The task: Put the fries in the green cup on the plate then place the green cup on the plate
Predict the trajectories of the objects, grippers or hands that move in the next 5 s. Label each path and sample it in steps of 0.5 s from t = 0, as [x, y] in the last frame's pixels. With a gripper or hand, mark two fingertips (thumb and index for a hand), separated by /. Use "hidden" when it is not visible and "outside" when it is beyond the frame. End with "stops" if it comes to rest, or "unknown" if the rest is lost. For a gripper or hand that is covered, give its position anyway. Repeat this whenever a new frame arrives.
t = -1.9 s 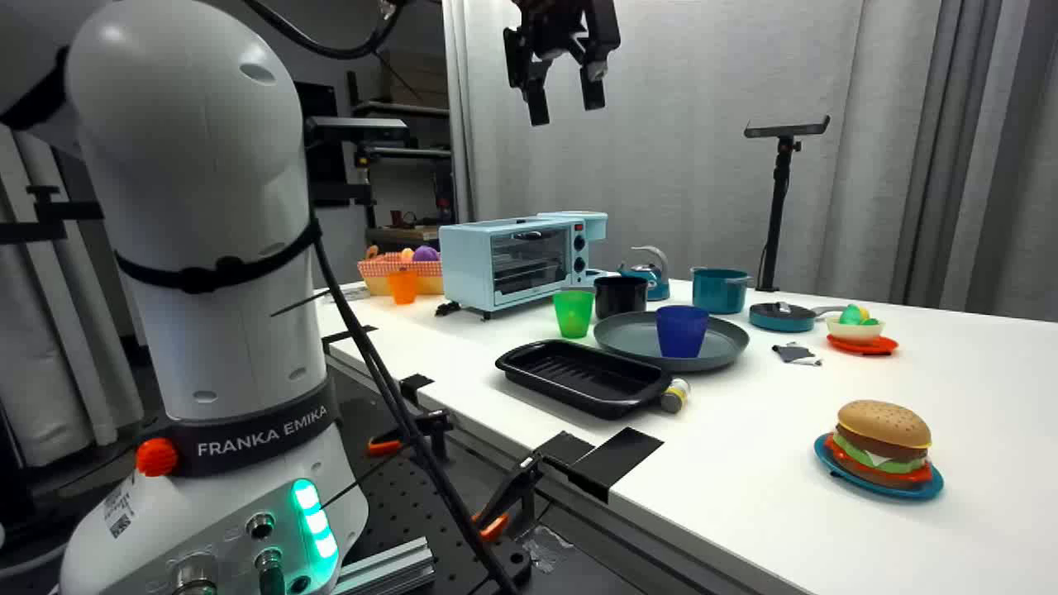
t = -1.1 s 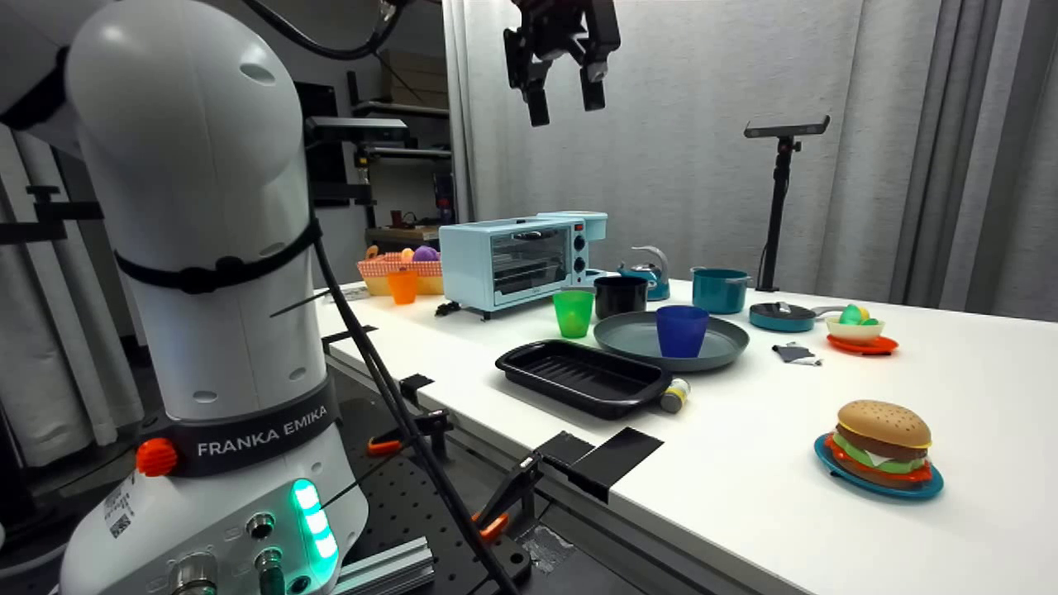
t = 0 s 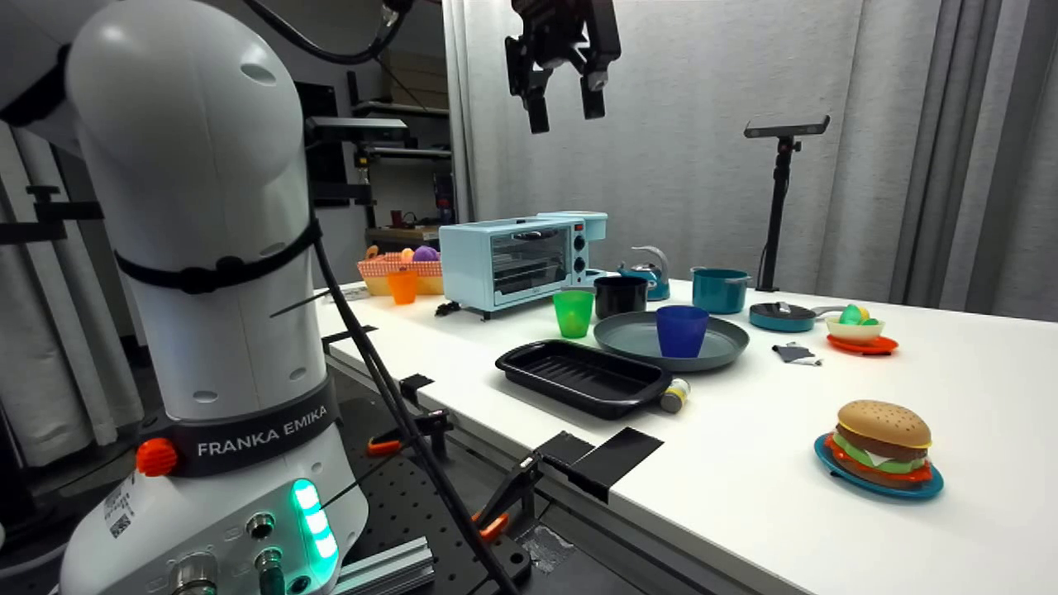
human hand: outside outside outside outside outside outside outside [10, 212]/[3, 258] [19, 223]/[17, 260] [37, 245]/[43, 264] [32, 248]/[38, 262]
gripper: [594, 117]/[543, 131] [581, 155]/[531, 164] [537, 204]/[489, 205] [524, 239]/[479, 235] [522, 264]/[477, 256] [532, 276]/[487, 269] [564, 274]/[519, 273] [568, 279]/[524, 278] [563, 290]/[519, 288] [561, 301]/[518, 299] [558, 311]/[525, 308]

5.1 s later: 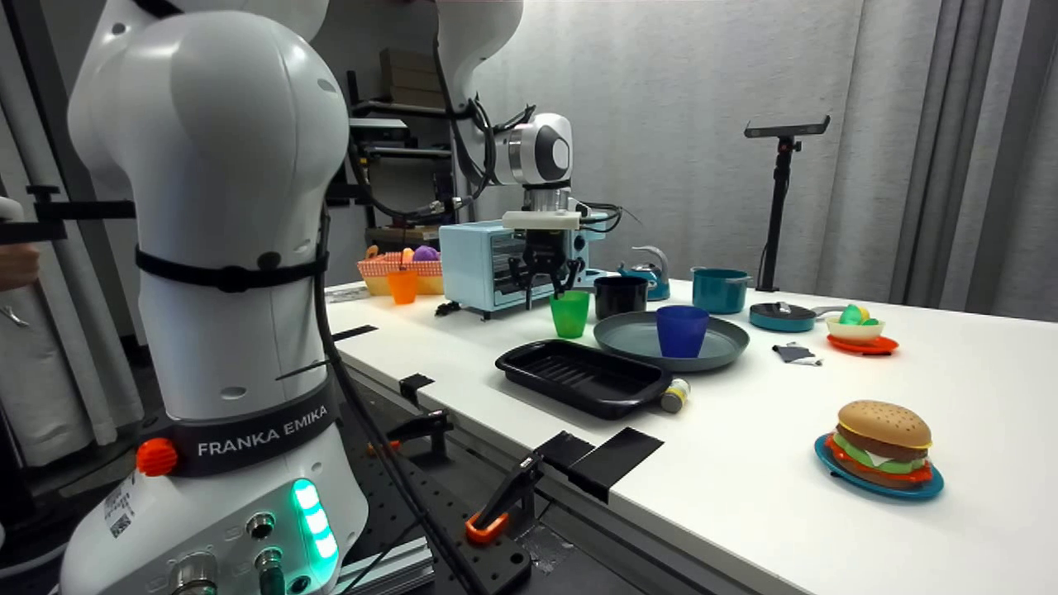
green plastic cup: [569, 314] [565, 312] [582, 311] [599, 294] [611, 275] [630, 266] [654, 261] [668, 255] [682, 248] [693, 241] [702, 233]
human hand: [30, 248]/[36, 261] [23, 238]/[28, 258] [7, 195]/[5, 248] outside [5, 192]/[10, 215] outside outside outside outside outside outside
gripper: [555, 311]/[529, 309] [549, 306]/[546, 305] [566, 305]/[564, 305] [582, 289]/[581, 289] [594, 269]/[592, 269] [612, 264]/[610, 264] [636, 260]/[634, 260] [644, 256]/[642, 256] [665, 251]/[664, 251] [671, 244]/[669, 244] [684, 240]/[682, 240]

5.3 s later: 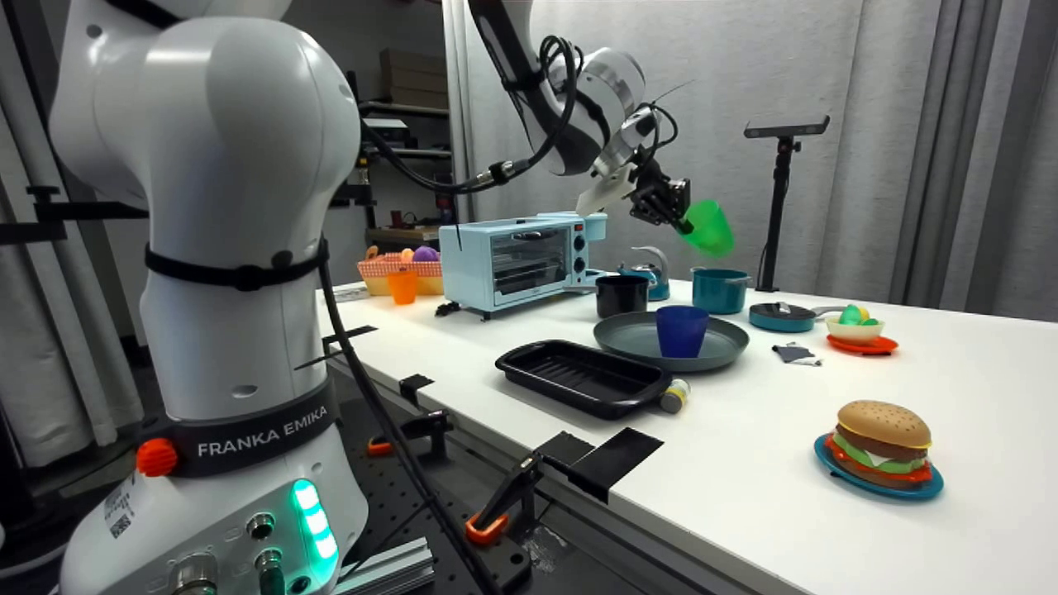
green plastic cup: [707, 228] [712, 196] [713, 184] [714, 177] [718, 160] [721, 143] [721, 129] [718, 110] [718, 110] [726, 130] [727, 149]
yellow toy fry: hidden hidden [701, 193] [699, 187] [701, 172] [703, 156] [703, 144] [662, 280] [622, 332] stops
yellow toy fry: hidden hidden hidden hidden hidden [709, 155] [707, 140] [658, 263] [656, 328] [645, 330] [641, 331]
gripper: [688, 231]/[687, 232] [693, 203]/[692, 204] [694, 195]/[693, 196] [696, 190]/[695, 191] [701, 171]/[700, 173] [703, 158]/[702, 160] [704, 144]/[703, 146] [702, 126]/[701, 128] [704, 125]/[703, 127] [712, 143]/[712, 144] [709, 160]/[708, 160]

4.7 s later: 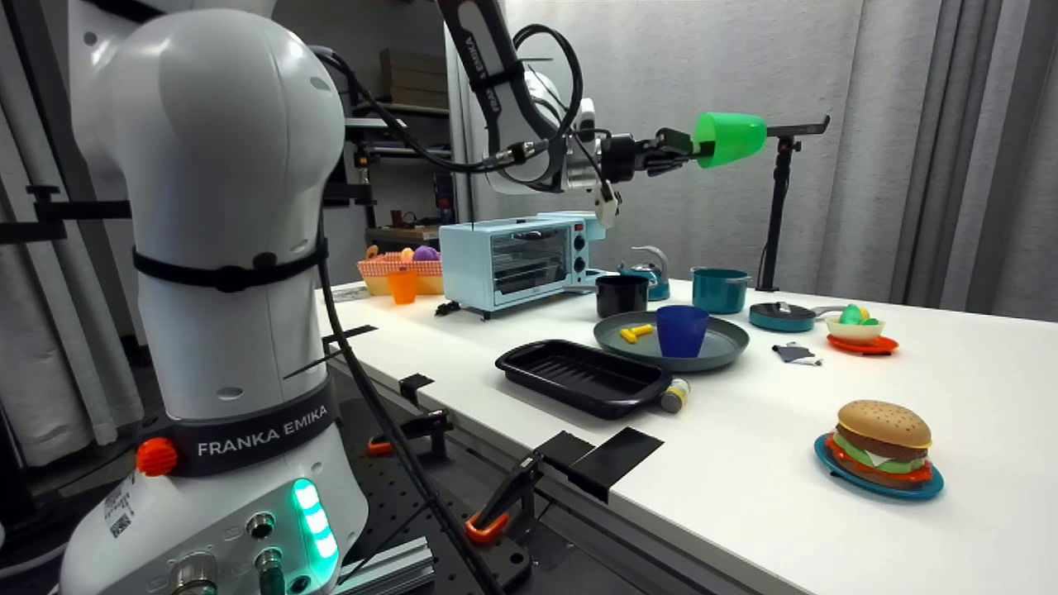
green plastic cup: [729, 137] [726, 153] [727, 150] [690, 139] [656, 140] [634, 155] [625, 170] [631, 179] [643, 185] [735, 142] [786, 137]
yellow toy fry: hidden hidden hidden [603, 322] [471, 341] [412, 349] [403, 350] stops
gripper: [713, 149]/[712, 150] [709, 159]/[708, 160] [711, 152]/[710, 153] [684, 141]/[683, 141] [643, 141]/[643, 140] [621, 159]/[621, 159] [616, 174]/[616, 174] [611, 194]/[610, 195] [616, 205]/[616, 206] [720, 142]/[719, 143] [778, 136]/[777, 137]

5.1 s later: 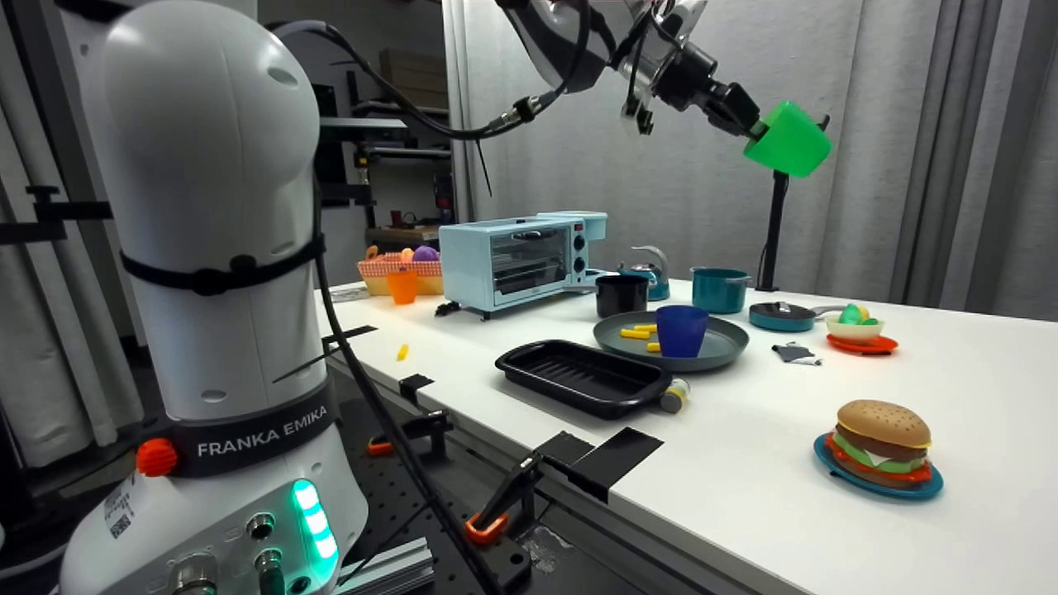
green plastic cup: [789, 140] [720, 197] [658, 233] [641, 260] [625, 288] [622, 313] [630, 327] stops
gripper: [773, 143]/[773, 143] [711, 193]/[711, 194] [656, 224]/[655, 223] [630, 251]/[629, 250] [620, 278]/[620, 278] [618, 304]/[618, 304] [621, 317]/[619, 315] [625, 317]/[618, 311] [631, 294]/[620, 289] [642, 250]/[618, 251] [645, 205]/[618, 213]

